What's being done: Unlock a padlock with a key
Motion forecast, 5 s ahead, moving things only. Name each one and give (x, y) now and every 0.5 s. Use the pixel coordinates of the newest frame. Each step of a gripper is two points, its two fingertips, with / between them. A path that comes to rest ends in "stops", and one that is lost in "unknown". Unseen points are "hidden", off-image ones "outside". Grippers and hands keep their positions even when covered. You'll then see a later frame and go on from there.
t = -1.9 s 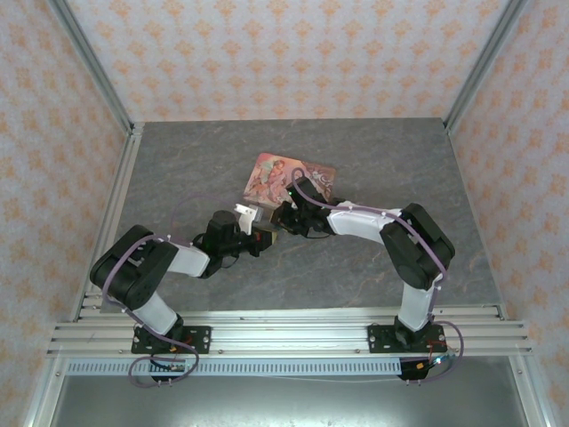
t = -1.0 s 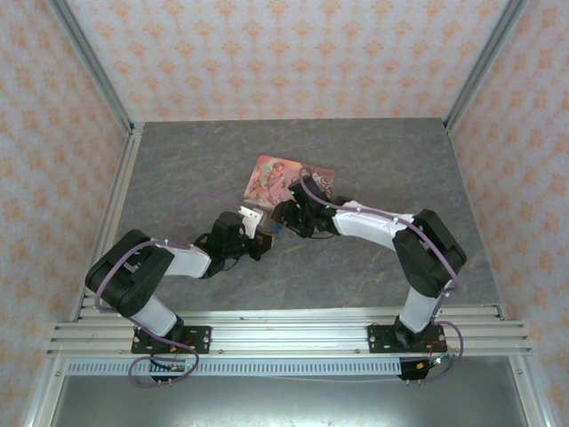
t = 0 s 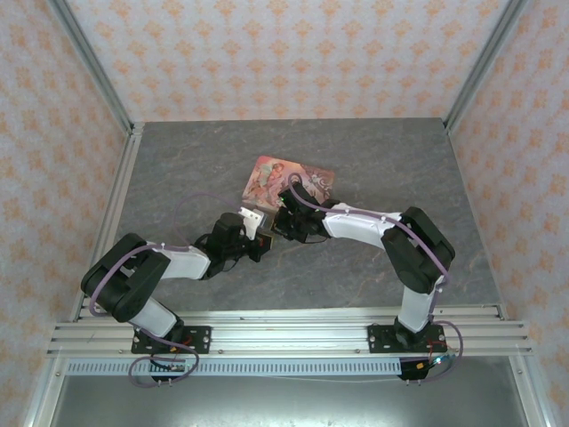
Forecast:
pink illustrated box: (288, 187) (287, 187) (289, 187) (293, 189) (299, 186) (304, 182) (309, 182) (310, 181) (312, 182) (318, 183) (319, 181)
small silver key: (274, 237) (275, 237) (278, 237) (285, 237) (289, 232) (293, 227) hidden hidden hidden hidden hidden
robot's left gripper: (275, 237)/(275, 237) (275, 238)/(275, 238) (272, 240)/(277, 243) (265, 238)/(270, 240) (263, 239)/(269, 241) (262, 240)/(267, 242) (260, 237)/(265, 239) (249, 240)/(255, 242) (240, 243)/(247, 245) stops
robot's right gripper: (272, 232)/(274, 233) (273, 233)/(274, 233) (276, 233)/(277, 233) (286, 233)/(287, 233) (288, 227)/(289, 227) (296, 223)/(296, 224) (299, 220)/(300, 220) (300, 212)/(300, 212) (304, 219)/(304, 220) (316, 212)/(317, 212) (322, 215)/(322, 215)

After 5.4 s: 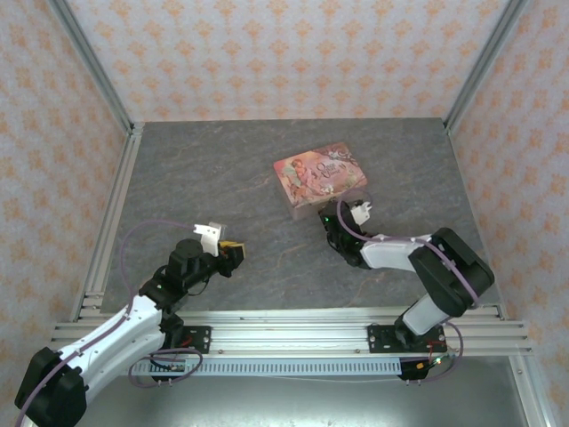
robot's left gripper: (238, 242)/(245, 244) (238, 241)/(244, 244) (213, 234)/(240, 236) (209, 233)/(238, 230) (211, 237)/(240, 234) (207, 214)/(238, 213) (203, 195)/(235, 199) (177, 201)/(209, 202) (174, 201)/(205, 199) (174, 195)/(205, 194) (174, 195)/(205, 194)
robot's right gripper: (325, 209)/(325, 209) (336, 212)/(337, 212) (329, 213)/(329, 213) (280, 259)/(281, 260) (276, 262)/(281, 261) (292, 247)/(311, 243) (363, 214)/(398, 213) (399, 211)/(433, 218) (392, 203)/(425, 209) (390, 196)/(421, 202) (389, 197)/(421, 202)

